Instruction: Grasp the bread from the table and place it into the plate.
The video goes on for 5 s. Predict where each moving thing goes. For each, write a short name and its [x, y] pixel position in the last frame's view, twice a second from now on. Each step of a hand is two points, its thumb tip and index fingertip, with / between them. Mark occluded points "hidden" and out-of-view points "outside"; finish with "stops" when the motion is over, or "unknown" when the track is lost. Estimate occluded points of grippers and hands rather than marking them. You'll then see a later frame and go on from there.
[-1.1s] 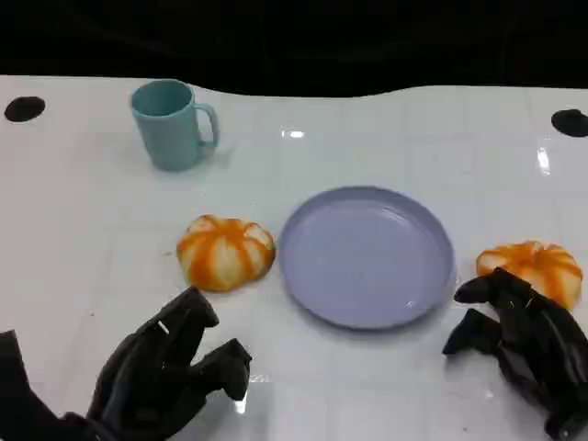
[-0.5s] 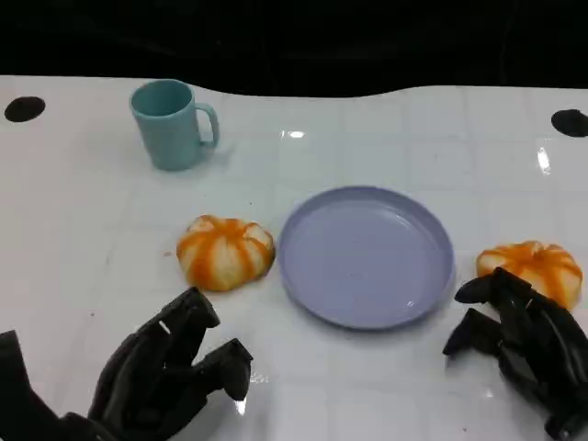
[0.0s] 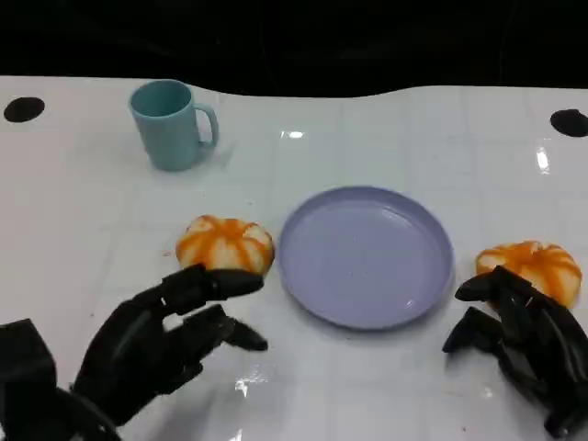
orange-striped round bread: [225, 253] [225, 253] [225, 253] [225, 253] [226, 252] [227, 251] [229, 249] [210, 238] [210, 238] [318, 156] [333, 188]
left robot hand: [265, 346]/[261, 281] [252, 334]/[269, 241] [236, 318]/[264, 213] [222, 303]/[261, 197] [226, 295]/[259, 202] [226, 287]/[252, 213] [225, 279]/[246, 225] [210, 267]/[225, 224] [210, 267]/[225, 224] [310, 194]/[331, 144] [327, 220]/[347, 175]

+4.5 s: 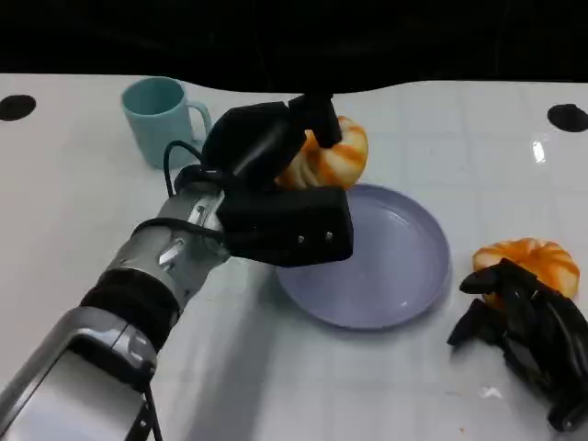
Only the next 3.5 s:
orange-striped round bread: [318, 156] [333, 188] [348, 220] [363, 245] [379, 269] [385, 278] stops
left robot hand: [310, 194]/[331, 144] [327, 220]/[347, 175] [345, 246]/[364, 205] [359, 243]/[379, 195] [371, 234]/[393, 175] [360, 220]/[387, 152] [330, 209]/[332, 157] [290, 314]/[270, 235]

